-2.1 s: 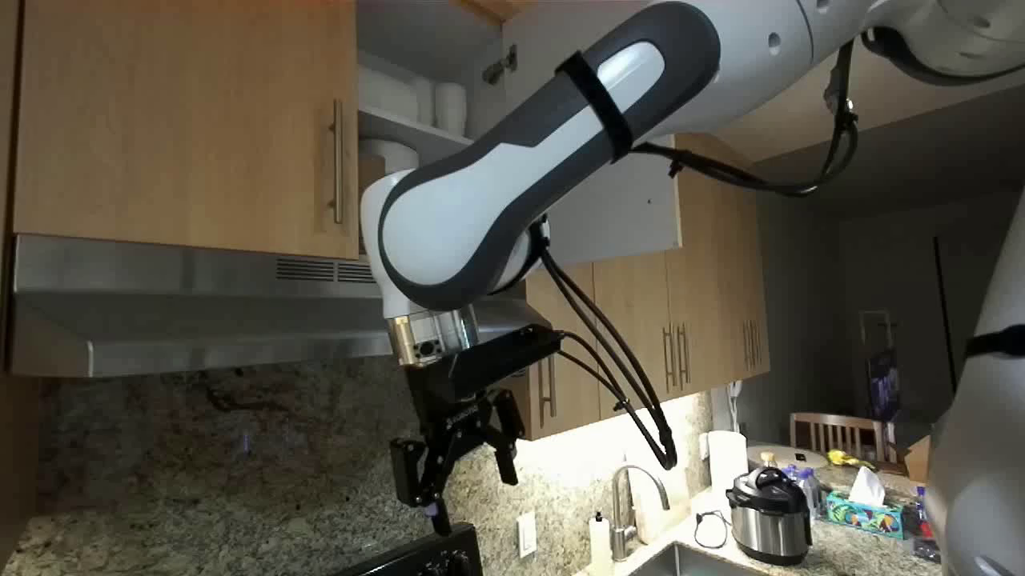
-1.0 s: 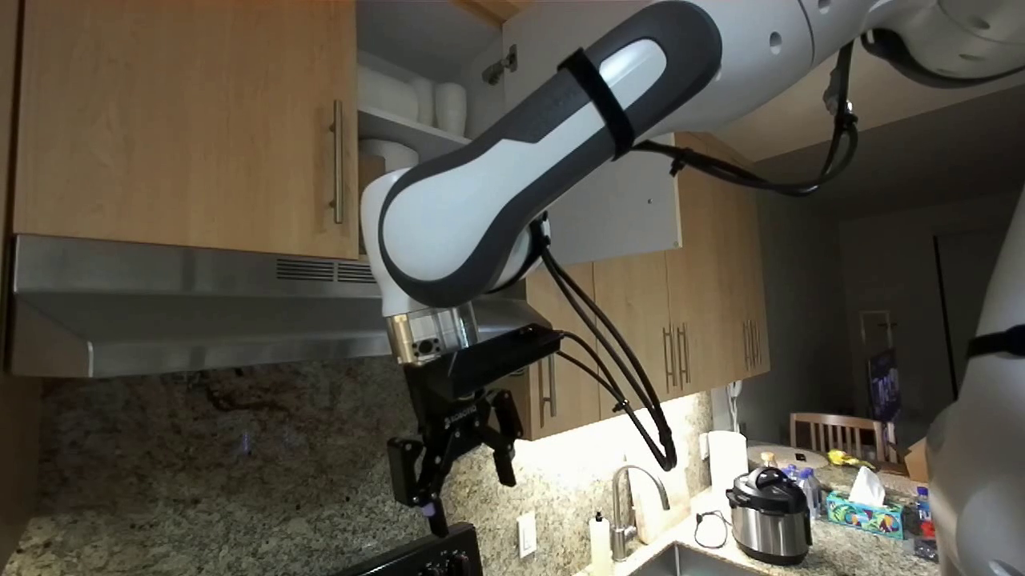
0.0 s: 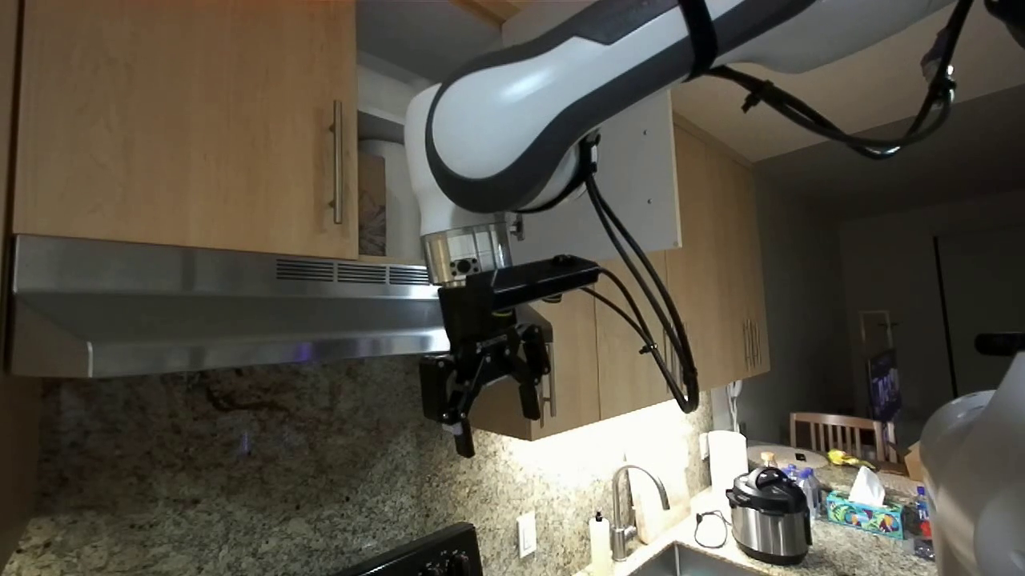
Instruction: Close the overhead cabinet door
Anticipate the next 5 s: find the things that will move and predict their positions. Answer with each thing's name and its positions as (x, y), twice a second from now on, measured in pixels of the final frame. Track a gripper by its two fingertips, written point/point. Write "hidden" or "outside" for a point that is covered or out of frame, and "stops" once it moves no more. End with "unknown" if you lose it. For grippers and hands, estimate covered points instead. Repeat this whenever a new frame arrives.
gripper: (531, 418)/(469, 451) (534, 406)/(478, 444) (559, 352)/(503, 377) (567, 334)/(511, 355) (568, 327)/(512, 348) (591, 293)/(534, 306) (614, 271)/(556, 280) (610, 267)/(551, 275) (619, 252)/(560, 258) (666, 216)/(607, 223) (706, 211)/(645, 216)

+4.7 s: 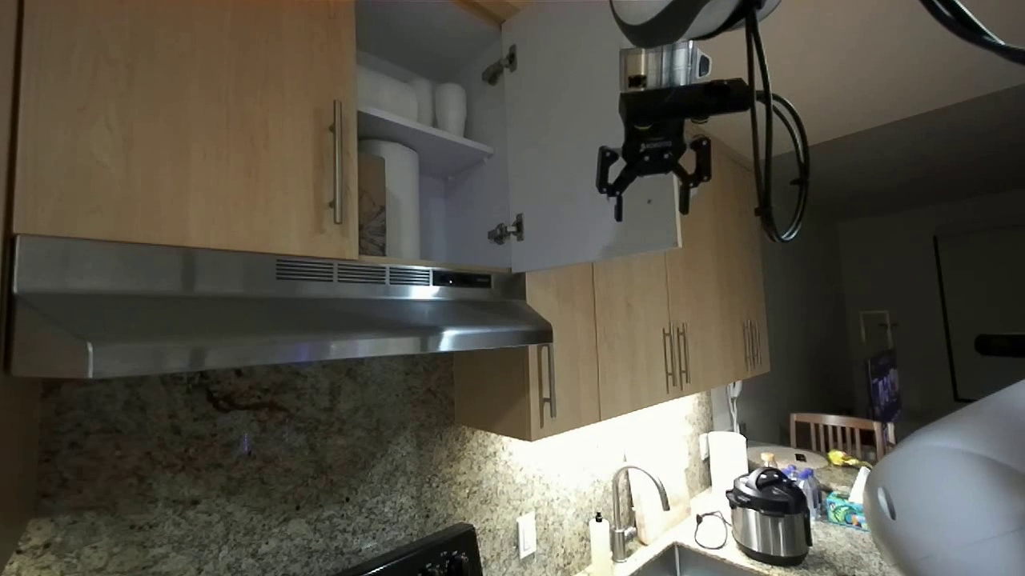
gripper: (680, 213)/(620, 220) (711, 209)/(650, 215) (716, 207)/(655, 211) (721, 191)/(665, 186) (699, 186)/(651, 176) (684, 176)/(643, 160) (675, 173)/(639, 154) (666, 173)/(631, 151) (659, 170)/(625, 145) (647, 157)/(613, 130) (633, 151)/(593, 127)

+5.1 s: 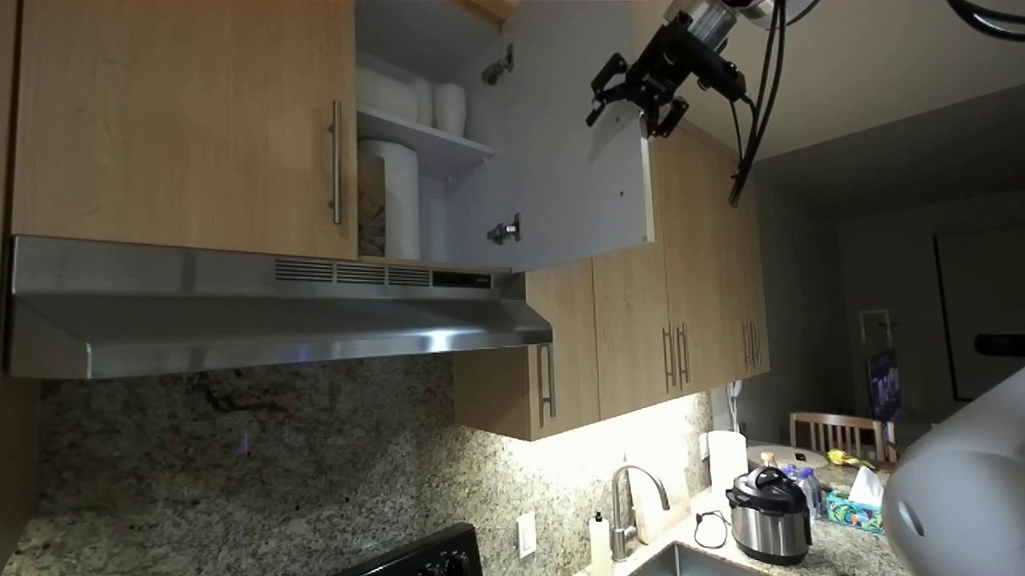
wooden cabinet door with metal handle: (575, 128) (566, 127) (558, 127) (553, 126) (551, 126) (551, 126) (551, 126) (547, 126) (538, 125) (532, 125) (522, 125)
gripper: (630, 151)/(590, 126) (614, 144)/(571, 118) (602, 134)/(558, 106) (591, 122)/(546, 89) (636, 72)/(595, 30) (648, 114)/(606, 82) (639, 136)/(599, 106) (637, 123)/(597, 91) (621, 124)/(580, 89) (602, 138)/(558, 103) (585, 155)/(538, 123)

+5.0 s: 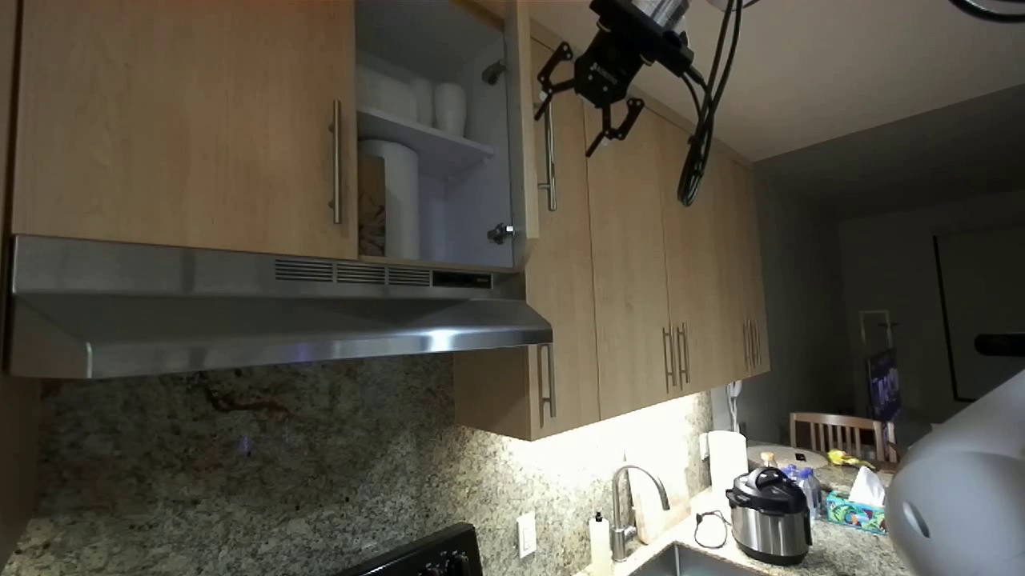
wooden cabinet door with metal handle: (522, 125) (515, 125) (515, 125) (516, 125) (516, 125) (516, 125) (516, 125) (504, 126) (486, 128) (476, 130) (469, 130)
gripper: (585, 155)/(538, 123) (572, 161)/(524, 128) (577, 168)/(530, 138) (634, 158)/(585, 129) (647, 165)/(601, 136) (617, 186)/(573, 160) (596, 197)/(551, 172) (562, 206)/(518, 181) (535, 216)/(490, 191) (520, 226)/(476, 199) (530, 226)/(488, 200)

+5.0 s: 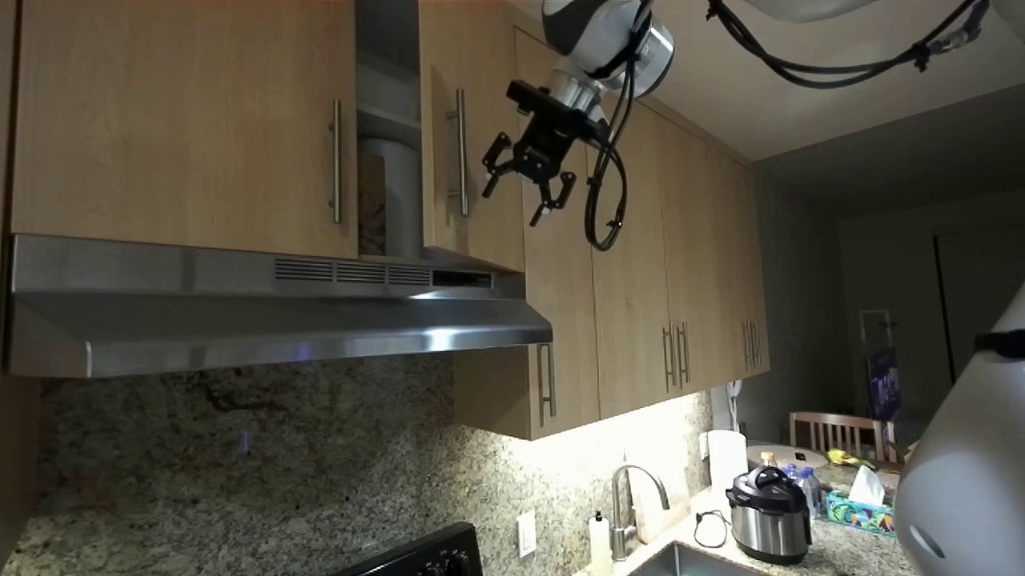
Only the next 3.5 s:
wooden cabinet door with metal handle: (469, 130) (462, 131) (454, 131) (447, 132) (441, 133) stops
gripper: (530, 226)/(488, 200) (570, 212)/(526, 189) (620, 213)/(571, 197) (631, 213)/(580, 199) (628, 213)/(576, 199) (638, 240)/(580, 231) (671, 276)/(617, 266) (681, 285)/(630, 276)

